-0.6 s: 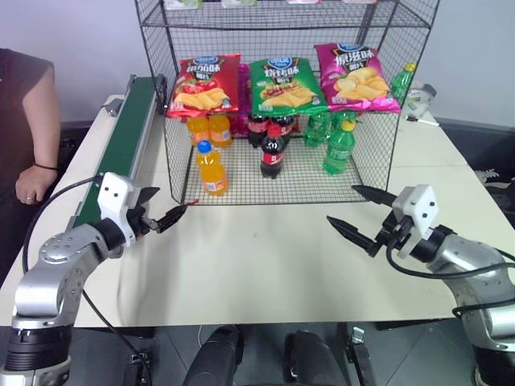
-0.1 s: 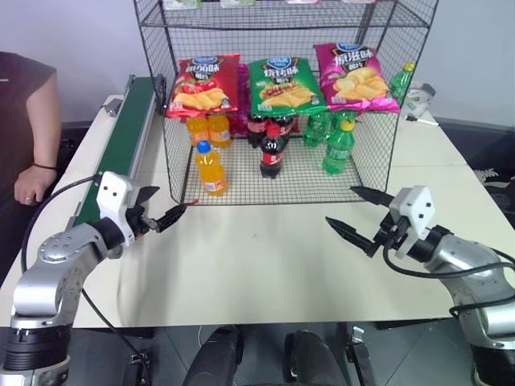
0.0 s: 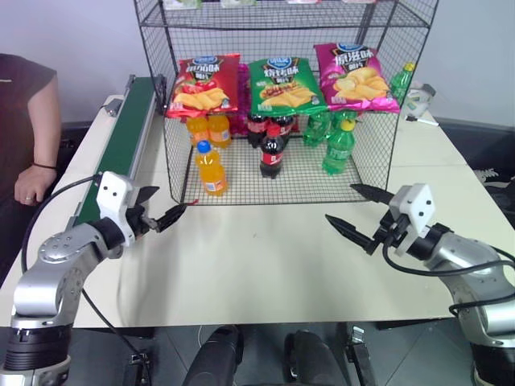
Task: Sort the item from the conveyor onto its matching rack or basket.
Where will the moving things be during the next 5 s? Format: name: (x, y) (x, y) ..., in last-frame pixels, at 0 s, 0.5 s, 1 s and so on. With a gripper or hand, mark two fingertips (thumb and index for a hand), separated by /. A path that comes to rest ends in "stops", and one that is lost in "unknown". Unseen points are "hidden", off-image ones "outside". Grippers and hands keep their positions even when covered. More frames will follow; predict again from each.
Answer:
orange soda bottle with blue cap: (210, 169) (210, 169) (210, 169) (187, 155) (78, 83) (85, 83) (105, 87) (114, 95) (107, 111) (98, 130) (88, 150)
left gripper: (159, 187)/(188, 204) (158, 189)/(186, 206) (156, 191)/(184, 207) (153, 188)/(182, 204) (151, 181)/(183, 196) (125, 179)/(160, 190) (94, 176)/(134, 183) (70, 177)/(113, 180) (47, 181)/(95, 180) (42, 181)/(90, 177) (42, 181)/(89, 175)
right gripper: (349, 185)/(325, 214) (347, 185)/(323, 214) (345, 184)/(321, 214) (343, 178)/(318, 207) (342, 174)/(317, 203) (332, 176)/(308, 206) (318, 180)/(297, 208) (307, 182)/(286, 211) (304, 178)/(284, 209) stops
human hand: (20, 193)/(18, 202) (97, 166)/(103, 180) (174, 140)/(188, 158) (168, 128)/(178, 140) (36, 37)/(60, 38) (32, 54)/(50, 60) (30, 69)/(43, 77) (15, 130)/(28, 140) (24, 188)/(28, 199) (15, 195)/(18, 206) (13, 195)/(18, 207)

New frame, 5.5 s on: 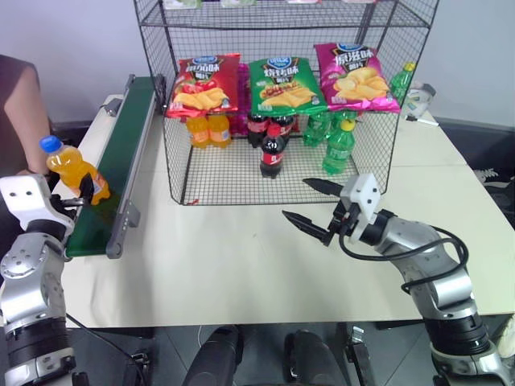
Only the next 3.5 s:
orange soda bottle with blue cap: (77, 171) (99, 164) (129, 148) (193, 161) (205, 164) stops
left gripper: (44, 178)/(89, 173) (77, 161)/(114, 159) (109, 139)/(146, 141) (179, 153)/(207, 153) (192, 155)/(216, 154) (179, 155)/(219, 153) (169, 158)/(207, 162) (165, 160)/(196, 175)
right gripper: (303, 179)/(282, 211) (303, 179)/(282, 210) (303, 179)/(283, 210) (315, 177)/(293, 207) (321, 180)/(298, 209) (322, 179)/(298, 208) (321, 177)/(298, 207) (323, 176)/(302, 207)

